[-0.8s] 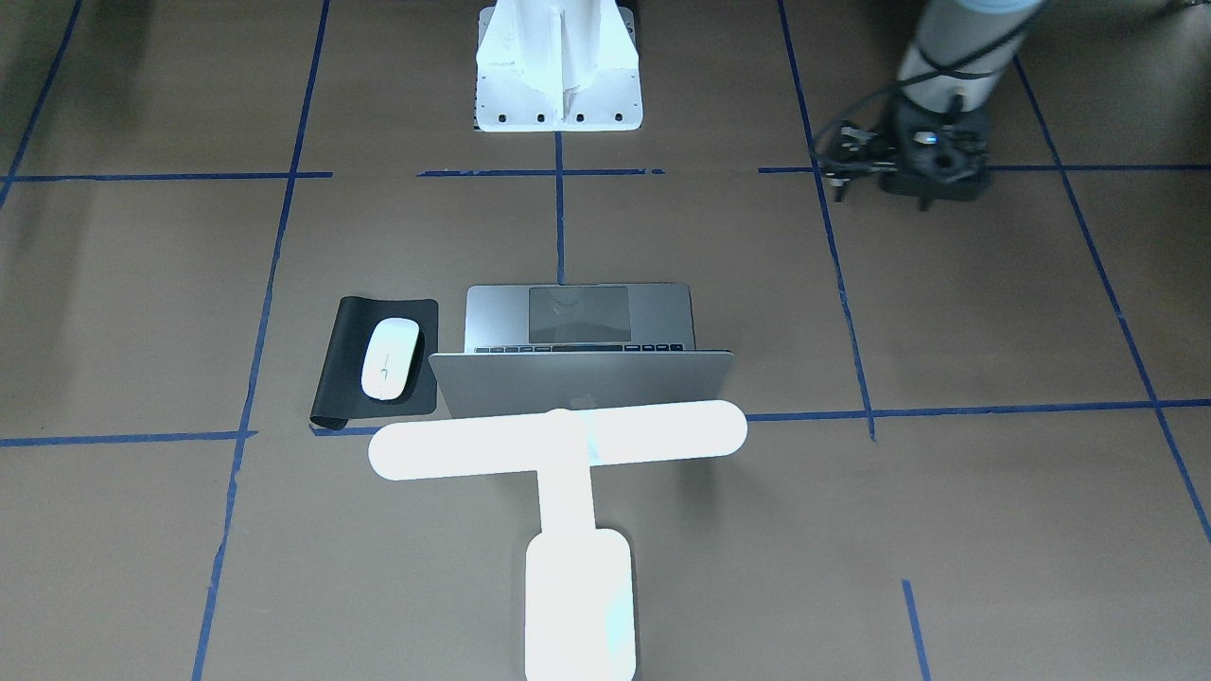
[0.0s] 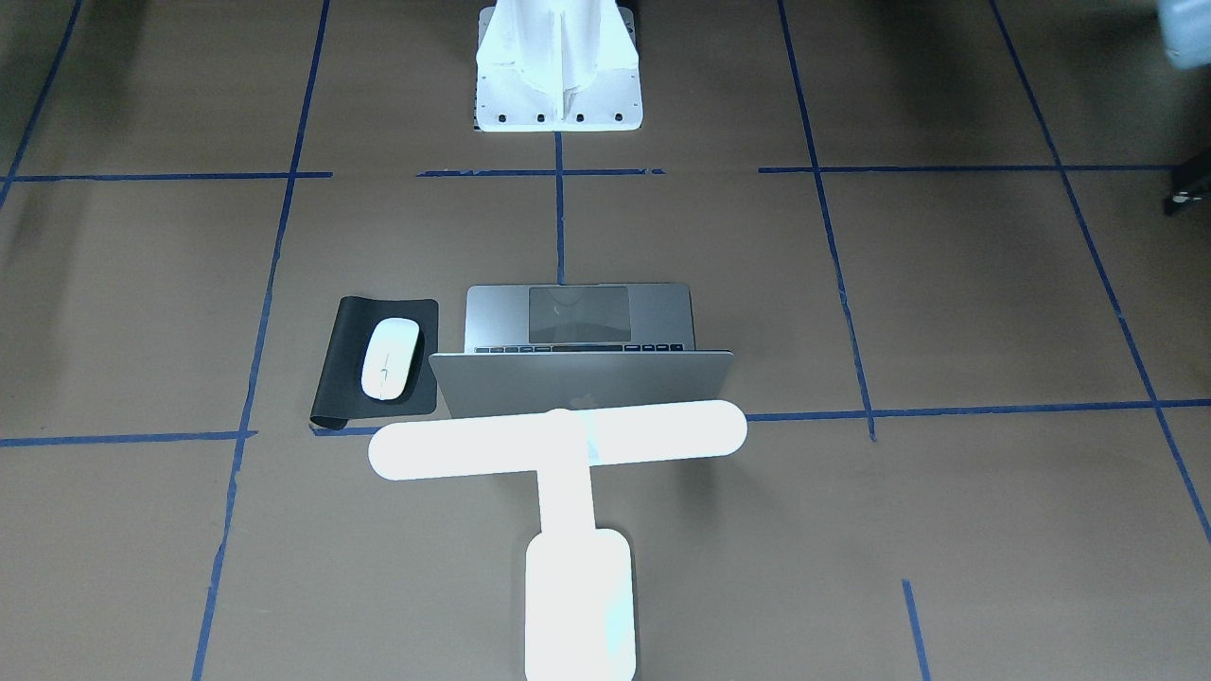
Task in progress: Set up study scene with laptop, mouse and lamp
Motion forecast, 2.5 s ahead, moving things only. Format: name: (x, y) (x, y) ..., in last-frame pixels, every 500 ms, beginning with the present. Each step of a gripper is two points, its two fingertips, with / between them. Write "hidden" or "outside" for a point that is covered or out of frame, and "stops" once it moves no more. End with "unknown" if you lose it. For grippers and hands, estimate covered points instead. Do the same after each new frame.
robot's left gripper: outside/(1168, 210) outside stops

